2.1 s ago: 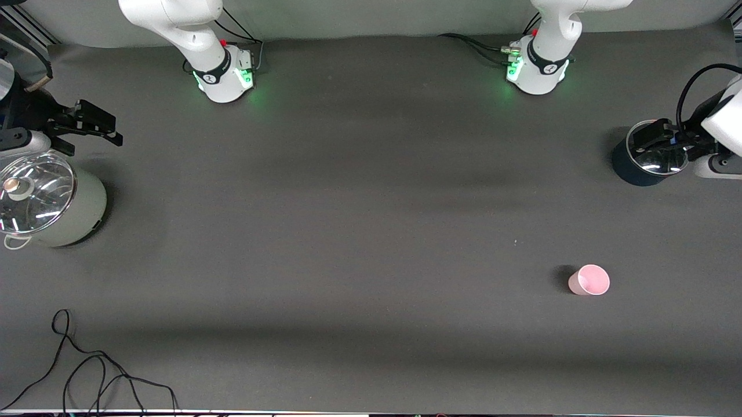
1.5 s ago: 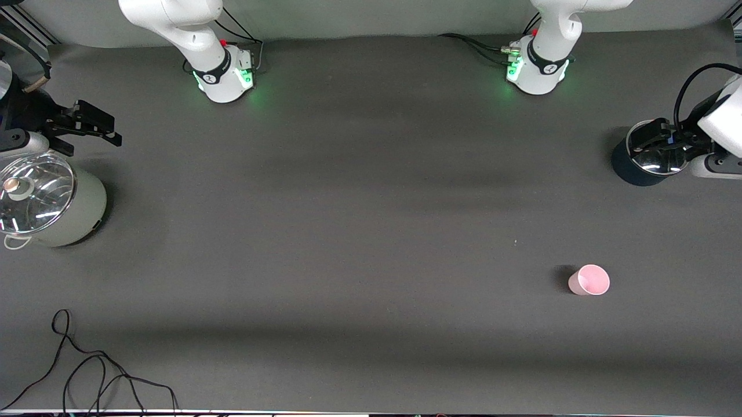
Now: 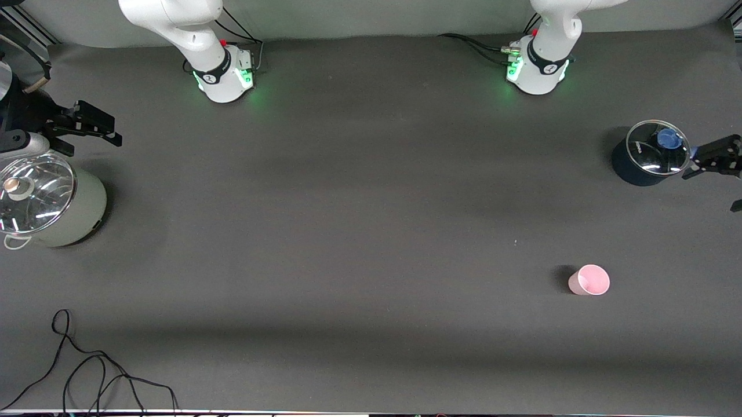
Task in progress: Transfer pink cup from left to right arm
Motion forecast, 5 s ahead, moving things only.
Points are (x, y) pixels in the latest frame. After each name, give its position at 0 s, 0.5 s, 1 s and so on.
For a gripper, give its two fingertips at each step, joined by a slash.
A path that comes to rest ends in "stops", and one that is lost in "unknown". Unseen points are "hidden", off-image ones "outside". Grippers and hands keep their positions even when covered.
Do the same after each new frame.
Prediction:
robot's left gripper: (686, 176)/(731, 206) (694, 200)/(722, 237) (671, 232)/(688, 270) (648, 248)/(662, 284) (614, 259)/(628, 291) (603, 262)/(618, 293) (593, 263)/(608, 293) (587, 264)/(603, 295) (580, 265)/(595, 295) (573, 268)/(588, 299) (573, 275)/(583, 296)

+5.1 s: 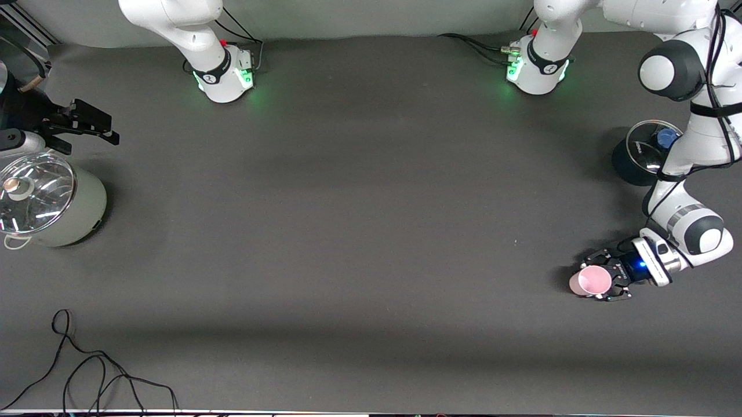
pink cup: (590, 281) (609, 290) (605, 284) (545, 259) (469, 223) (412, 192) (402, 181) (405, 176) (405, 179) stops
robot's left gripper: (574, 276)/(585, 297) (590, 281)/(601, 304) (583, 271)/(594, 298) (524, 254)/(538, 282) (452, 215)/(469, 243) (388, 180)/(404, 205) stops
robot's right gripper: (73, 150)/(116, 141) (73, 150)/(116, 141) (72, 151)/(116, 142) (73, 151)/(116, 142) (82, 160)/(124, 152) (86, 169)/(127, 162) (115, 155)/(147, 164) (180, 150)/(207, 168) (280, 160)/(305, 181) (352, 159)/(385, 174) (373, 170)/(405, 189)

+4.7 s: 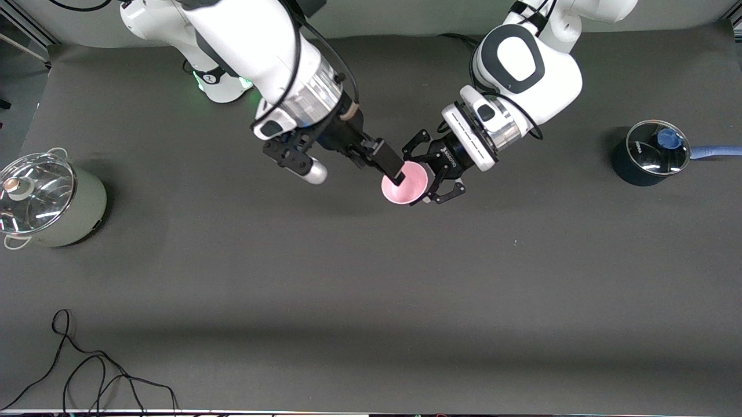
pink cup: (405, 183) (405, 183) (402, 182) (394, 178) (389, 179) (358, 179) (280, 180) (231, 193) (182, 206) (165, 215) (187, 219)
robot's left gripper: (391, 178)/(408, 204) (391, 178)/(408, 204) (389, 177)/(406, 203) (383, 172)/(399, 198) (387, 172)/(407, 203) (394, 173)/(419, 210) (450, 194)/(471, 234) (522, 177)/(532, 217) (594, 153)/(604, 189) (622, 150)/(651, 176) (635, 157)/(677, 175)
robot's right gripper: (366, 166)/(399, 181) (370, 167)/(401, 188) (360, 155)/(390, 179) (376, 167)/(384, 174) (379, 172)/(382, 174) (360, 177)/(363, 179) (242, 167)/(245, 168) (128, 167)/(132, 167) (133, 198)/(136, 198) (155, 217)/(158, 217) (185, 224)/(188, 225)

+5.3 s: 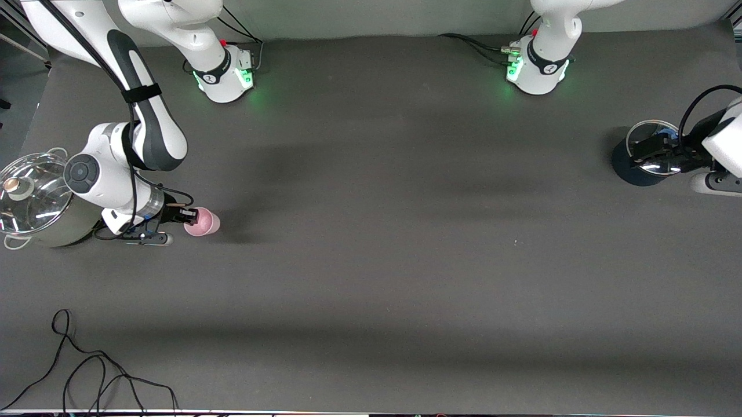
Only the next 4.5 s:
robot's right gripper: (190, 222)/(193, 222) (188, 222)/(203, 222) (171, 213)/(193, 214) (124, 188)/(160, 186) (86, 162)/(128, 160) stops

